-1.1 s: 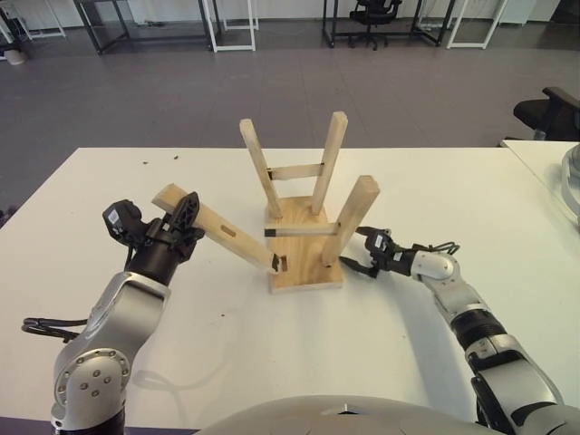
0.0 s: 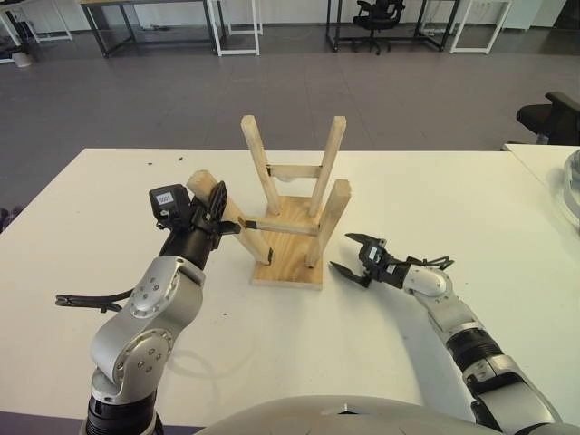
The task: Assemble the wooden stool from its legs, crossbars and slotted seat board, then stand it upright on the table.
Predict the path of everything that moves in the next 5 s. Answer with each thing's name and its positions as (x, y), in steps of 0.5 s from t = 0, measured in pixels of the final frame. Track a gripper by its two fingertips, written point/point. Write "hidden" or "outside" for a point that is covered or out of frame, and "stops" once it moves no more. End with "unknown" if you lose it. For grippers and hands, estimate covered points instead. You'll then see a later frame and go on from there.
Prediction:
wooden stool: (292, 212) (293, 211) (295, 209) (296, 209) (292, 207) (306, 215) (305, 215) (309, 214) (302, 242) (308, 231) (314, 220)
wooden stool leg: (231, 217) (237, 215) (244, 213) (248, 211) (244, 209) (257, 219) (256, 219) (261, 218) (241, 227) (252, 232) (264, 238)
left gripper: (223, 181)/(206, 192) (246, 203)/(221, 206) (270, 224)/(237, 219) (240, 252)/(208, 227) (260, 130)/(232, 121) (283, 140)/(249, 122) (275, 142)/(244, 127) (248, 107)/(211, 91) (193, 282)/(164, 257) (198, 271)/(167, 250) (204, 260)/(170, 242)
right gripper: (330, 262)/(344, 235) (346, 236)/(366, 215) (361, 210)/(388, 195) (391, 158)/(422, 150) (315, 126)/(341, 116) (323, 129)/(351, 118) (331, 142)/(354, 128) (353, 128)/(379, 118) (371, 92)/(401, 66) (372, 168)/(397, 145) (372, 244)/(392, 223)

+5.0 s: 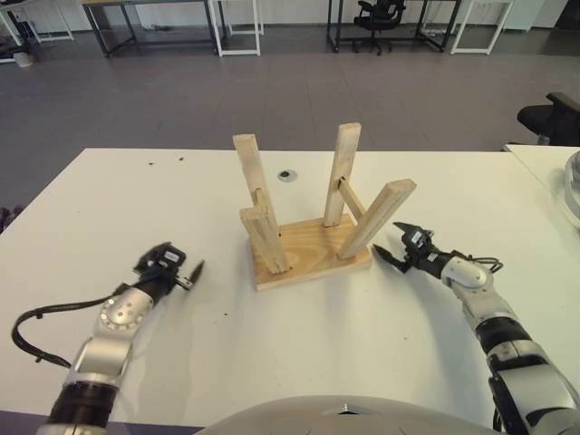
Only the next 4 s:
wooden stool: (314, 220) (306, 237) (305, 234) (305, 233) (304, 231) (298, 222) (301, 227) (322, 243) (313, 236)
wooden stool leg: (264, 238) (240, 249) (255, 198) (254, 198) (252, 195) (249, 183) hidden hidden hidden
left gripper: (204, 260)/(170, 242) (238, 287)/(208, 271) (231, 267)/(201, 244) (243, 275)/(220, 249) (250, 279)/(233, 253) (229, 262)/(215, 247) (205, 226)/(196, 234) (202, 195)/(198, 213) (159, 170)/(159, 188)
right gripper: (372, 244)/(392, 223) (368, 285)/(382, 259) (382, 264)/(391, 235) (369, 271)/(382, 244) (360, 275)/(376, 250) (368, 253)/(381, 235) (383, 209)/(394, 212) (407, 187)/(412, 201) (438, 155)/(428, 176)

